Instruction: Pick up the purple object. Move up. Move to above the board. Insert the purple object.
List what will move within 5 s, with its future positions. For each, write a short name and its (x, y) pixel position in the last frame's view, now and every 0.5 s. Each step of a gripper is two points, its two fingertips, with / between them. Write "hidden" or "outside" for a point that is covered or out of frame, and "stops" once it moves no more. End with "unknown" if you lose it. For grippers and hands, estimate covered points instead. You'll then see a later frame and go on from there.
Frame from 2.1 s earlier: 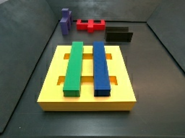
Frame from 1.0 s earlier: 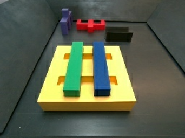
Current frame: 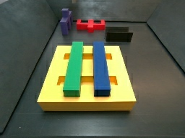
purple three-legged block: (66, 21) (66, 21) (66, 21) (66, 21) (66, 21) (66, 21) (66, 22) (66, 21) (67, 19) (67, 13) (67, 8)
robot gripper: (74, 3)/(75, 0) (70, 7)/(71, 3) (67, 11)/(68, 6) (66, 14)/(68, 9) (65, 17)/(67, 11) (65, 17)/(67, 12) (66, 15)/(66, 13) (65, 15)/(66, 12) (67, 12)/(67, 10) (67, 6)/(67, 4) (67, 1)/(67, 0)

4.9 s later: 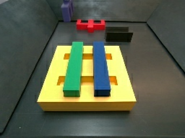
purple three-legged block: (67, 8) hidden hidden (101, 0) (95, 0) (94, 5) (94, 11) (97, 29) (97, 43) (93, 53) (87, 56)
robot gripper: (67, 1)/(67, 0) outside outside outside outside outside outside (107, 15)/(84, 15) (107, 31)/(86, 32) (102, 42)/(81, 44) (96, 46)/(76, 48)

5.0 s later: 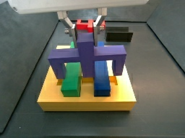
purple three-legged block: (87, 56) (86, 57) (86, 56) (87, 59) (88, 59) (82, 60) (82, 60) (84, 62) (86, 65) (84, 66) (84, 67)
robot gripper: (96, 46)/(76, 48) (95, 47)/(75, 48) (95, 46)/(75, 48) (95, 49)/(76, 50) (97, 49)/(77, 51) (89, 50)/(70, 52) (90, 51)/(71, 52) (93, 52)/(74, 54) (94, 55)/(75, 56) (92, 57)/(74, 58) (92, 58)/(74, 59)

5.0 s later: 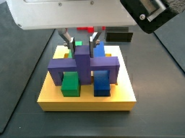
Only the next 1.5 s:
robot gripper: (92, 58)/(74, 59) (92, 57)/(75, 59) (94, 58)/(76, 59) (95, 59)/(77, 59)

